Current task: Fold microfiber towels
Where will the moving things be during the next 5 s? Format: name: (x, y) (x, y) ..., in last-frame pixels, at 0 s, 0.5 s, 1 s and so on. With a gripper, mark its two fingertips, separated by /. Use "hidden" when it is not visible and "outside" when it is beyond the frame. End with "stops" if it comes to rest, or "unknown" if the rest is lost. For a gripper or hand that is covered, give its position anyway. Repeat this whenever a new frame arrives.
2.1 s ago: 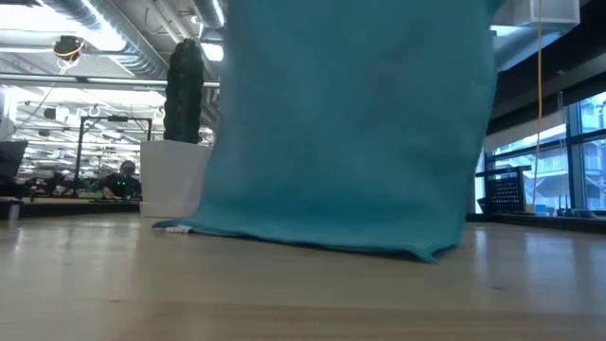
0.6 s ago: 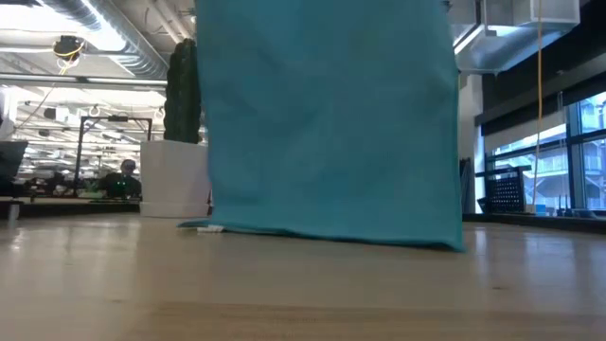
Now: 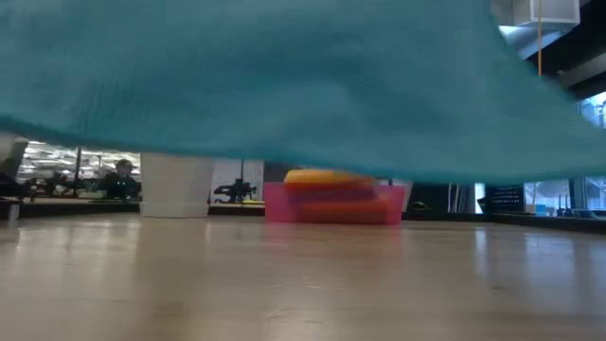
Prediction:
teal microfiber towel: (303, 83) (317, 172) (329, 214) (366, 232) (375, 236) (376, 236) (378, 236) stops
robot's left gripper: outside (180, 33)/(180, 33) (201, 114)/(201, 114) (222, 125)/(222, 125) (268, 135)/(268, 134) (312, 186)/(316, 188) (322, 183)/(322, 188) (334, 174)/(331, 180) (337, 181)/(333, 191) (353, 186)/(350, 198) (364, 179)/(357, 192)
robot's right gripper: outside (445, 3)/(445, 3) (448, 116)/(448, 116) (436, 141)/(436, 141) (431, 141)/(431, 141) (433, 139)/(433, 139) (430, 126)/(430, 126) (430, 135)/(430, 135) (444, 136)/(444, 136) (453, 131)/(453, 131) (453, 130)/(453, 130)

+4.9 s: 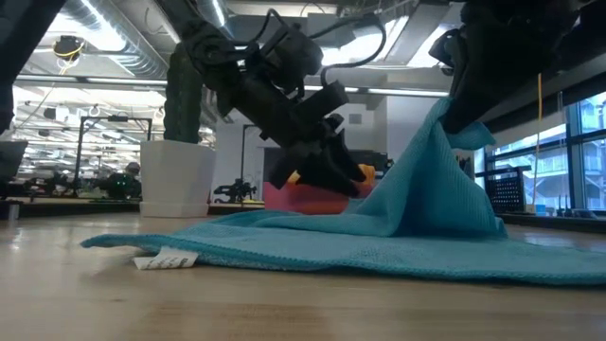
teal microfiber towel: (382, 236) (382, 236) (379, 240) (377, 243) (375, 243) (374, 243) (373, 243) (373, 243) (384, 240) (384, 226) (380, 214)
robot's left gripper: (363, 180)/(357, 194) (361, 182)/(353, 195) (363, 202)/(354, 215) (375, 186)/(367, 199) (375, 166)/(368, 178) (366, 172)/(359, 181) (367, 173)/(361, 180) (374, 181)/(369, 188) (371, 175)/(371, 175) (335, 129)/(335, 129) (292, 100)/(292, 100)
robot's right gripper: (452, 130)/(452, 130) (451, 129)/(451, 129) (469, 175)/(469, 175) (497, 231)/(497, 231) (516, 260)/(516, 260) (526, 261)/(526, 261) (525, 261)/(525, 261) (525, 261)/(525, 261) (542, 266)/(542, 266) (538, 221)/(538, 221) (486, 123)/(486, 122)

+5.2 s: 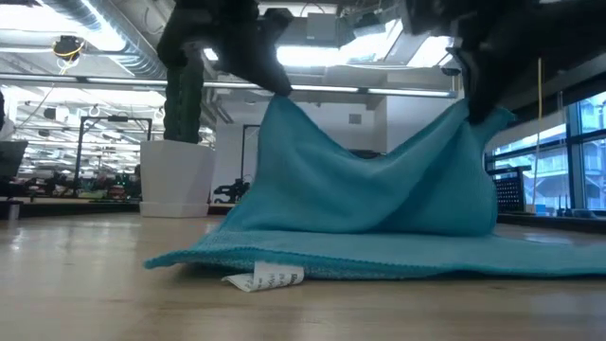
teal microfiber towel: (379, 210) (365, 208) (365, 214) (367, 213) (374, 208) (387, 204) (396, 213) (398, 227) (391, 236) (382, 246) (379, 249)
robot's left gripper: (286, 93)/(286, 93) (261, 87)/(261, 87) (245, 111)/(245, 111) (245, 90)/(245, 90) (225, 128)/(225, 128) (208, 114)/(208, 114) (181, 113)/(181, 113) (162, 179)/(162, 179) (210, 78)/(172, 70) (251, 80)/(229, 74) (255, 64)/(251, 59)
robot's right gripper: (479, 122)/(478, 121) (421, 111)/(421, 110) (402, 100)/(402, 100) (463, 142)/(463, 142) (499, 135)/(499, 135) (591, 181)/(590, 181) outside outside outside (574, 178)/(544, 171) (490, 125)/(485, 129)

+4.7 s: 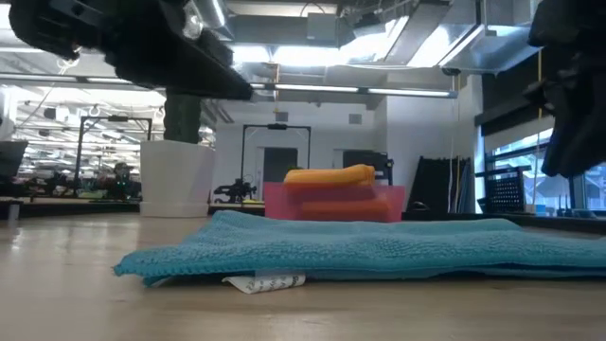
teal microfiber towel: (379, 249) (379, 249) (379, 249) (379, 249) (379, 249) (384, 250) (392, 251) (399, 253) stops
robot's left gripper: (247, 98)/(235, 94) (277, 71)/(275, 66) (293, 116)/(292, 112) (268, 166)/(265, 165) (263, 167)/(263, 167) (271, 210)/(271, 210) (234, 245)/(234, 245) (222, 241)/(222, 241) (265, 171)/(265, 171) (274, 132)/(248, 147) (217, 168)/(163, 200)
robot's right gripper: (568, 177)/(551, 175) (465, 90)/(459, 97) (430, 106)/(426, 111) (455, 147)/(455, 147) (524, 195)/(524, 196) (583, 229)/(583, 230) outside (500, 241)/(500, 241) (408, 181)/(408, 181) (455, 137)/(455, 137) (481, 129)/(480, 129)

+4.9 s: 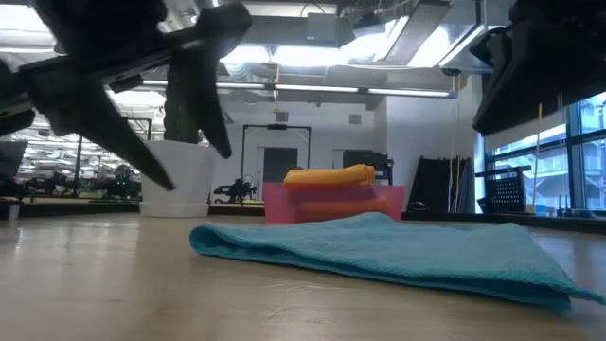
teal microfiber towel: (402, 253) (402, 253) (410, 255) (415, 257) (423, 256) (433, 241) (439, 210) (443, 199) (445, 191) (447, 173) (449, 155)
robot's left gripper: (225, 157)/(174, 187) (234, 219)/(181, 252) (256, 219)/(202, 256) (220, 241)/(195, 257) (220, 240)/(220, 240) (267, 164)/(267, 164) (322, 104)/(322, 104) (341, 111)/(341, 111) (341, 113)/(341, 113) (315, 123)/(315, 123) (192, 40)/(192, 40)
robot's right gripper: (482, 129)/(481, 129) (477, 129)/(476, 129) (478, 128)/(477, 128) (491, 128)/(490, 128) (591, 140)/(588, 140) outside outside outside/(576, 228) outside/(547, 202) outside outside

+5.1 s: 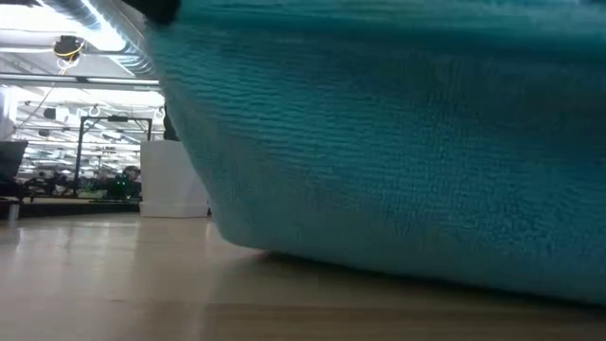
teal microfiber towel: (450, 152) (454, 189) (426, 208) (416, 215) (406, 221) (401, 227) (410, 230) (417, 232) (415, 233) (406, 232) (406, 232)
robot's left gripper: (176, 19)/(176, 19) (273, 89)/(273, 89) (265, 134)/(265, 134) (301, 141)/(301, 141) (315, 154)/(315, 154) (321, 169)/(319, 170) (312, 140)/(306, 142) (320, 187)/(315, 192) (318, 228)/(313, 235) (298, 167)/(289, 172) (285, 205)/(260, 228)
robot's right gripper: outside outside (550, 177)/(550, 177) (493, 182)/(493, 182) (496, 208)/(496, 208) (470, 211)/(470, 211) (471, 211)/(473, 214) (462, 153)/(462, 161) (455, 210)/(459, 212) (456, 224)/(461, 226) (456, 224)/(461, 226)

